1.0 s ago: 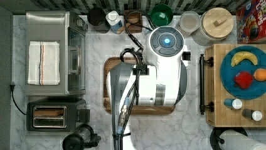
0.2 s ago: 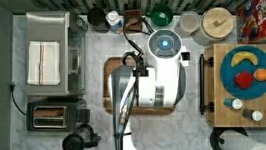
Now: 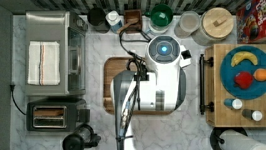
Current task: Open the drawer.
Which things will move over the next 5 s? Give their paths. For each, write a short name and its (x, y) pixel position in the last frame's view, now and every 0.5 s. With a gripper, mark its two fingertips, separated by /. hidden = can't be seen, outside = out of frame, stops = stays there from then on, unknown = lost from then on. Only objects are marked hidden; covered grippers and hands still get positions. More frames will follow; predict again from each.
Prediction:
robot gripper: (148, 54)/(163, 63) (154, 63)/(170, 67) (178, 72)/(195, 72) (199, 80)/(216, 81) (198, 81)/(215, 82) (197, 83)/(215, 83) (196, 84)/(213, 84) (195, 86)/(212, 86) (194, 87)/(211, 87) stops

